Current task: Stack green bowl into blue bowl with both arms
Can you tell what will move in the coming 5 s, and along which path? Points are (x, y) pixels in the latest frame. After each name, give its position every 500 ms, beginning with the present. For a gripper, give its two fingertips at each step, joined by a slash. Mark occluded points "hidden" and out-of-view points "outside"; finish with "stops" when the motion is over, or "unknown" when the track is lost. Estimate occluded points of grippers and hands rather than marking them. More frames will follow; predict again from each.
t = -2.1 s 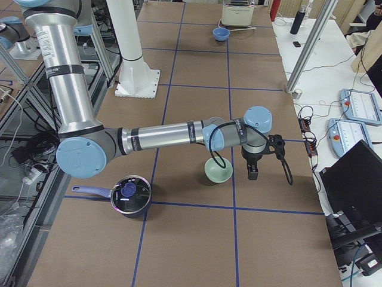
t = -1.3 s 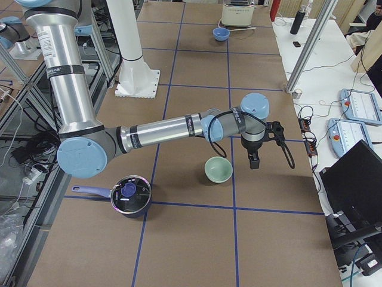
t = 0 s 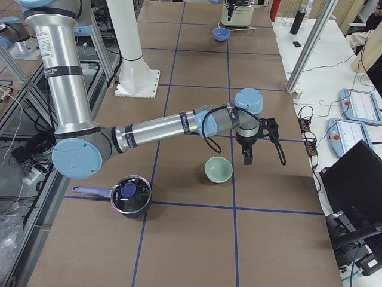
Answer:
blue bowl: (221, 34) (221, 34) (221, 34) (221, 34) (222, 35) (224, 35) (226, 39) (224, 47) (218, 58) (213, 67) (213, 69)
robot's left gripper: (231, 17)/(229, 21) (231, 22)/(229, 27) (229, 25)/(226, 30) (226, 27)/(224, 32) (225, 31)/(224, 33) (225, 32)/(225, 32) (229, 32)/(229, 32) (224, 44)/(224, 45) (217, 56)/(217, 57) (212, 63)/(212, 64) (212, 66)/(212, 66)
robot's right gripper: (244, 144)/(247, 163) (244, 142)/(247, 161) (244, 142)/(246, 161) (243, 142)/(246, 160) (243, 142)/(246, 161) (243, 141)/(246, 160) (241, 135)/(242, 153) (238, 138)/(240, 153) (233, 143)/(234, 159) (227, 145)/(228, 160) (221, 148)/(222, 163)

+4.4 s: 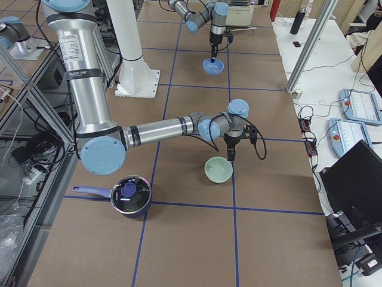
green bowl: (218, 170) (218, 170) (218, 170) (220, 168) (222, 162) (224, 153) (227, 144) (226, 129) (221, 106) (217, 89) (213, 79)
blue bowl: (213, 66) (213, 68) (213, 70) (211, 72) (210, 74) (209, 77) (207, 79) stops
robot's left gripper: (212, 62)/(212, 63) (212, 66)/(212, 66) (212, 66)/(212, 66) (210, 67)/(210, 68) (209, 70)/(209, 71) (207, 74)/(207, 75) (206, 75)/(206, 76) (208, 69)/(208, 73) (217, 47)/(216, 51) (221, 31)/(219, 34) (219, 28)/(216, 31)
robot's right gripper: (228, 145)/(229, 160) (222, 148)/(222, 163) (220, 150)/(221, 163) (219, 156)/(220, 159) (221, 153)/(221, 154) (225, 141)/(225, 142) (227, 132)/(227, 133) (230, 121)/(230, 121) (226, 99)/(226, 99) (219, 79)/(219, 79) (214, 70)/(214, 70)

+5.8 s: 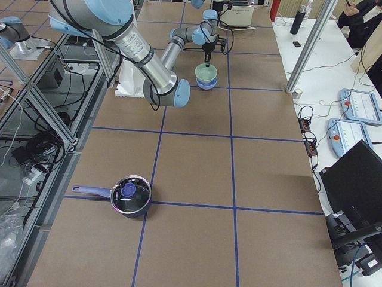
robot's left gripper: (217, 27)/(215, 31) (216, 27)/(214, 30) (216, 27)/(214, 30) (216, 27)/(214, 30) (216, 27)/(213, 30) (216, 27)/(213, 30) (216, 27)/(213, 31) (216, 27)/(213, 31) (216, 27)/(213, 31) (216, 24)/(214, 27) (221, 9)/(218, 13)
robot's right gripper: (207, 67)/(207, 67) (206, 69)/(206, 70) (207, 70)/(207, 71) (207, 71)/(207, 71) (209, 68)/(209, 69) (211, 69)/(211, 70) (212, 69)/(212, 69) (212, 65)/(212, 71) (215, 58)/(215, 67) (225, 55)/(225, 65) (246, 82)/(248, 95)

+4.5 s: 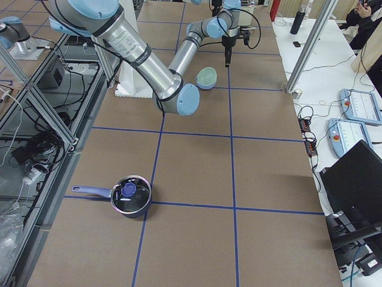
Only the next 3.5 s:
robot's left gripper: (217, 23)/(214, 26) (222, 8)/(219, 11) outside outside stops
robot's right gripper: (226, 56)/(226, 66) (247, 85)/(250, 98) (255, 121)/(260, 138) (254, 153)/(259, 173) (250, 164)/(255, 185) (248, 172)/(254, 193) (243, 177)/(247, 199) (242, 178)/(247, 199)

